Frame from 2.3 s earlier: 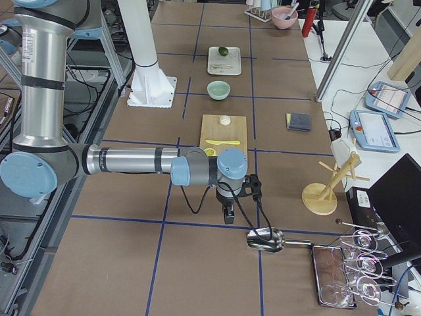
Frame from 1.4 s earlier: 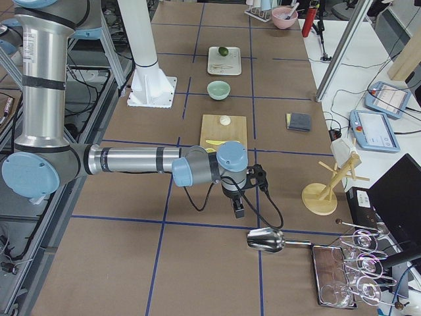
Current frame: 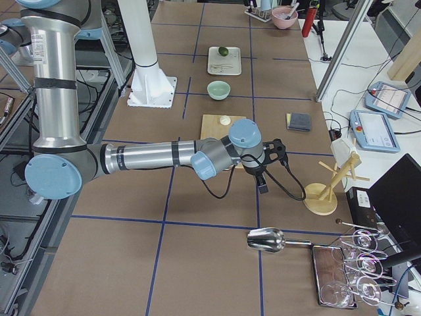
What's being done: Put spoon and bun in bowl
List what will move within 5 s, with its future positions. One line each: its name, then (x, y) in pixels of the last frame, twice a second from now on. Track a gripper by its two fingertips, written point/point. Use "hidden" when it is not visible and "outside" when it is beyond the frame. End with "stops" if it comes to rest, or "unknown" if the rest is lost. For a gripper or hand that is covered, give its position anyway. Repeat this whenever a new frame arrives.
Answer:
robot's left gripper: (255, 10)/(250, 15) (243, 35)/(242, 41) (234, 54)/(234, 61) (231, 60)/(231, 66) (229, 62)/(229, 68) (227, 64)/(227, 69) (227, 66)/(226, 69) (227, 66)/(227, 66) (228, 67)/(228, 67) (227, 63)/(227, 67) (227, 59)/(225, 67)

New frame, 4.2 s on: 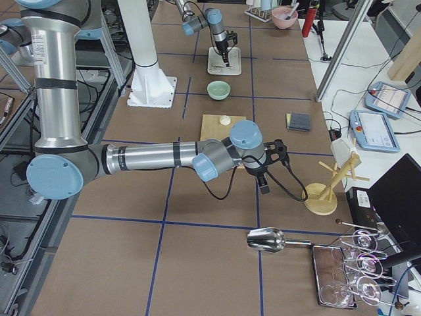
white spoon: (222, 66) (222, 66) (222, 66) (222, 66) (222, 66) (222, 66) (223, 66) (223, 65) (224, 72) (224, 83) (223, 88)
robot's left gripper: (228, 66)/(228, 67) (227, 60)/(226, 67) (227, 59)/(224, 67) (225, 61)/(223, 67) (222, 63)/(220, 69) (221, 65)/(220, 69) (221, 65)/(221, 67) (222, 64)/(221, 66) (224, 72)/(224, 74) (223, 84)/(224, 87) (221, 82)/(223, 86)

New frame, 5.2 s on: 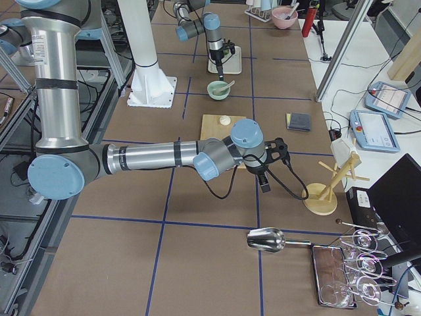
white round bun: (225, 120) (225, 120) (225, 120) (225, 120) (225, 120) (225, 120) (225, 119) (225, 117) (224, 107) (223, 92) (220, 90)
robot's left gripper: (221, 74)/(222, 80) (240, 44)/(236, 52) (258, 4)/(252, 12) outside outside stops
robot's right gripper: (259, 167)/(266, 187) (257, 160)/(265, 180) (253, 150)/(263, 168) (246, 124)/(253, 141) (233, 107)/(238, 120) (222, 109)/(225, 120) (221, 113)/(224, 122) (222, 116)/(223, 119) (225, 102)/(225, 104) (223, 84)/(223, 85) (220, 78)/(221, 86)

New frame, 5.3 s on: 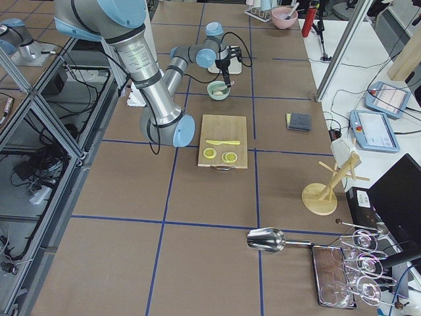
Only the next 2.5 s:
robot's right gripper: (227, 77)/(229, 88) (253, 99)/(260, 111) (258, 137)/(270, 151) (233, 187)/(242, 207) (221, 200)/(229, 222) (219, 200)/(226, 223)

